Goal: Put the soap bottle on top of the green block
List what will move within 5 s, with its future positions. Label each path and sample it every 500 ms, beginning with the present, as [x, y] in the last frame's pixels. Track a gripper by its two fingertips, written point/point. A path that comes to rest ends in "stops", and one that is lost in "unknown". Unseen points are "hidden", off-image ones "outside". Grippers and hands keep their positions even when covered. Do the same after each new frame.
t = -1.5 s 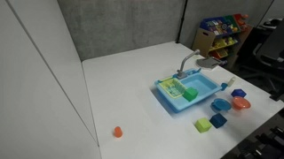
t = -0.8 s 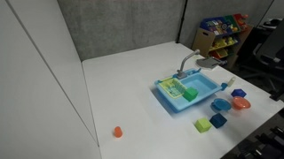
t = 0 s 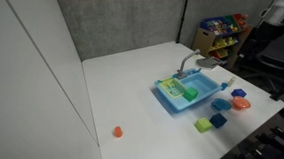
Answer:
gripper: [250, 60]/[239, 62] [235, 59]/[223, 60] [233, 61]/[219, 62] [244, 66]/[230, 67] [248, 70]/[234, 71] [249, 73]/[235, 73] [249, 73]/[235, 73] [247, 76]/[233, 75] [244, 79]/[230, 78] [240, 81]/[227, 80] [234, 81]/[230, 81]

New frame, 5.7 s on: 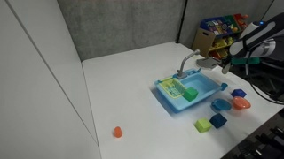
cream soap bottle: [227, 68] [221, 70] [222, 72] [217, 72] [205, 72] [202, 78] [199, 84] [199, 85] [198, 86] stops
gripper: [228, 68]/[223, 68] [222, 69]/[218, 70] [223, 71]/[219, 72] [217, 72]/[213, 72] [205, 70]/[201, 71] [203, 75]/[200, 77] [199, 83]/[196, 84] [196, 83]/[193, 85] [197, 85]/[194, 87] [199, 85]/[194, 89] [201, 81]/[193, 88]

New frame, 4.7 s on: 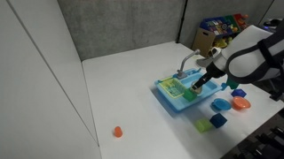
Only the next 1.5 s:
gripper: [200, 83]/[194, 89] [202, 79]/[194, 85] [210, 64]/[202, 70] [227, 48]/[219, 54]

